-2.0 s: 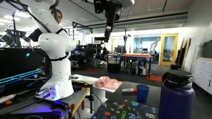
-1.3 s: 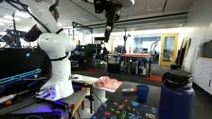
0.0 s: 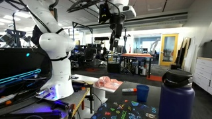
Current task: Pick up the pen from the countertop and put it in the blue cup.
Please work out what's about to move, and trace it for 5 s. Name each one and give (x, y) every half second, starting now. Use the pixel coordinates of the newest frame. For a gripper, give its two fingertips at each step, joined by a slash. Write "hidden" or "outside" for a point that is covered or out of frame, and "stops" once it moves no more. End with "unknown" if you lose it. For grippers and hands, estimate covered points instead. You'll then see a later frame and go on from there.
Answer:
gripper: (116, 47)/(112, 50) (120, 56)/(115, 57) (124, 63)/(119, 63) (129, 71)/(123, 69) (133, 75)/(127, 73) (135, 76)/(130, 74) (135, 80)/(131, 77) (136, 83)/(132, 79) (136, 84)/(132, 81) stops

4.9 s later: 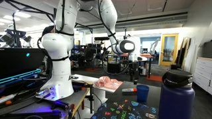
marker with orange cap: (130, 90) (130, 90) (130, 90) (130, 90) (130, 90) (129, 90) (129, 89) (130, 88) (132, 87) (138, 83) (145, 80)
gripper: (136, 84)/(132, 81) (136, 86)/(132, 82) (140, 88)/(135, 84) (141, 90)/(135, 85) (140, 92)/(135, 87) (138, 92)/(135, 88) (137, 90)/(136, 89) (138, 90)/(137, 89) (141, 88)/(139, 87) (147, 83)/(146, 82) (154, 78)/(152, 77)

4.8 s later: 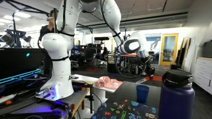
marker with orange cap: (143, 80) (146, 79) (149, 75) (150, 72) (151, 67) (153, 60) (152, 57) (150, 56) (148, 57) (146, 60) (145, 64)
gripper: (152, 79)/(150, 78) (156, 76)/(154, 76) (159, 71)/(157, 70) (159, 66)/(157, 66) (161, 59)/(159, 59) (161, 51)/(159, 51) (162, 47)/(159, 48) (159, 46)/(157, 46) (157, 48)/(155, 48) (155, 52)/(152, 52) (154, 55)/(151, 55)

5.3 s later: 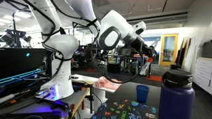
marker with orange cap: (146, 66) (150, 70) (152, 72) (153, 74) (152, 75) (149, 75) (145, 77) (143, 81) (143, 84) (144, 87) (145, 87)
gripper: (155, 58)/(152, 57) (158, 61)/(155, 61) (161, 64)/(158, 63) (161, 67)/(158, 66) (161, 67)/(158, 66) (157, 68)/(154, 66) (153, 69)/(150, 68) (152, 73)/(149, 72) (151, 78)/(148, 76) (154, 84)/(149, 81) (160, 83)/(149, 78)

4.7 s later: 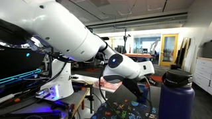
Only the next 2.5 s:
gripper: (156, 84)/(149, 80) (162, 82)/(149, 75) (162, 75)/(151, 70) (150, 73)/(143, 69) (148, 70)/(141, 66) (147, 70)/(141, 67)

